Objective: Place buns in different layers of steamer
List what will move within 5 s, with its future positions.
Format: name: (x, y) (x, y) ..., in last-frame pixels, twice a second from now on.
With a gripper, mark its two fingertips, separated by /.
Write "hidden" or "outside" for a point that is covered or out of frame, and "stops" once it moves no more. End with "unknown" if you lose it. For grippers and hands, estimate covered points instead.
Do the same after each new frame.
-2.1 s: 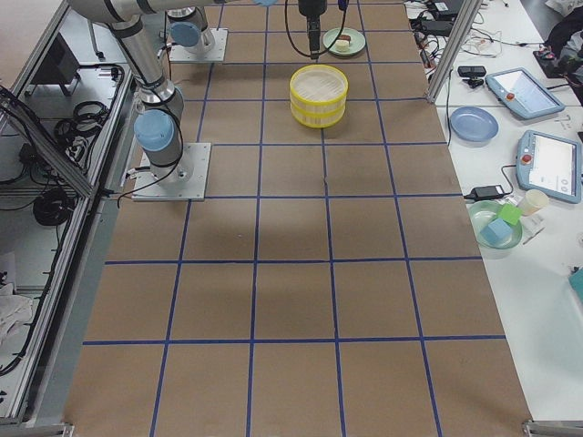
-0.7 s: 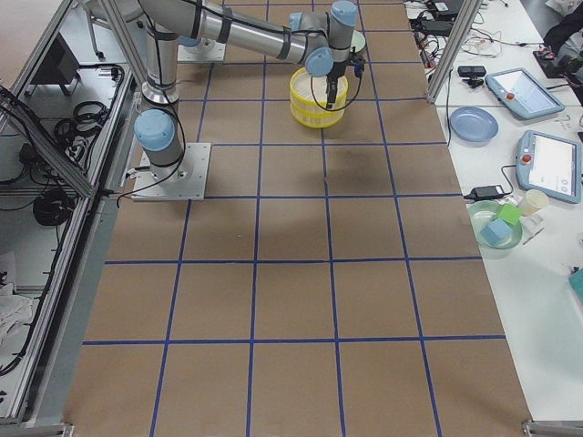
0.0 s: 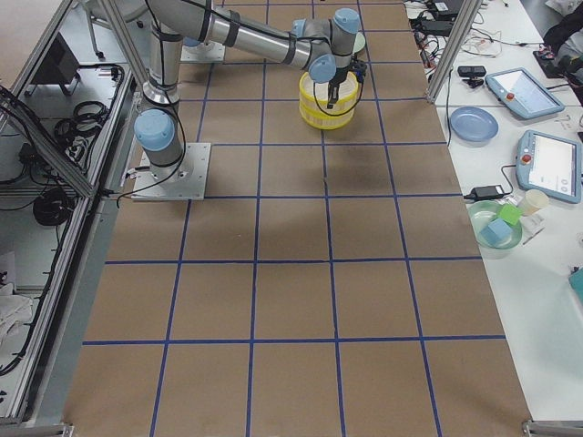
yellow upper steamer layer: (329, 92) (330, 85) (327, 94) (323, 106) (320, 113) (318, 109) (316, 108) (316, 110) (316, 112) (313, 113) (312, 114)
robot's left gripper: outside/(323, 5) (341, 11)/(337, 22) (347, 30)/(343, 39) (348, 40)/(343, 49) (347, 44)/(344, 48) (347, 42)/(347, 43) (352, 34)/(352, 35) (352, 40)/(353, 40) (349, 60)/(349, 61) (343, 82)/(343, 82) (341, 85)/(341, 89)
robot's right gripper: (330, 106)/(330, 108) (329, 98)/(330, 100) (336, 127)/(336, 129) (332, 136)/(332, 138) (323, 130)/(323, 132) (321, 129)/(321, 131) (322, 125)/(322, 127) (325, 127)/(326, 129) (325, 129)/(326, 131) (323, 131)/(323, 133) (321, 131)/(321, 133)

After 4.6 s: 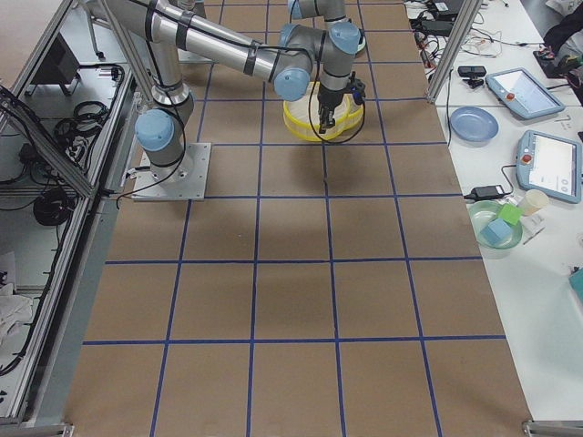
yellow upper steamer layer: (312, 114) (311, 114) (315, 107) (328, 91) (333, 93) (336, 93) stops
robot's left gripper: (342, 85)/(342, 86) (341, 82)/(342, 88) (346, 57)/(347, 67) (347, 26)/(345, 36) (343, 22)/(340, 33) (343, 30)/(339, 41) (342, 38)/(339, 47) (343, 41)/(342, 43) (345, 31)/(345, 33) (346, 29)/(346, 30) (344, 34)/(344, 35)
robot's right gripper: (321, 131)/(322, 133) (320, 131)/(321, 133) (321, 128)/(321, 130) (331, 107)/(331, 108) (333, 112)/(333, 114) (332, 109)/(332, 111) (332, 109)/(332, 110) (334, 109)/(334, 110) (334, 110)/(334, 112) (332, 110)/(331, 113) (330, 75)/(327, 91)

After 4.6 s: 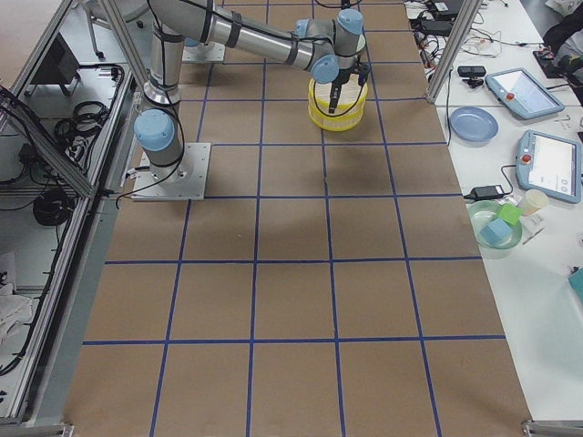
brown bun: hidden hidden hidden (342, 64) (335, 77) (327, 91) (331, 97) stops
robot's left gripper: (345, 30)/(345, 31) (342, 37)/(343, 38) (340, 55)/(341, 55) (341, 68)/(342, 68) (337, 70)/(344, 69) (335, 69)/(345, 68) (337, 59)/(343, 61) (333, 20)/(332, 30) outside outside outside
robot's right gripper: (333, 105)/(331, 113) (322, 60)/(319, 77) (303, 37)/(300, 54) (302, 37)/(300, 54) (315, 31)/(313, 49) (318, 30)/(317, 48) (319, 37)/(317, 55) (319, 52)/(316, 70) (319, 52)/(316, 71) (315, 49)/(313, 67) (314, 46)/(312, 64)

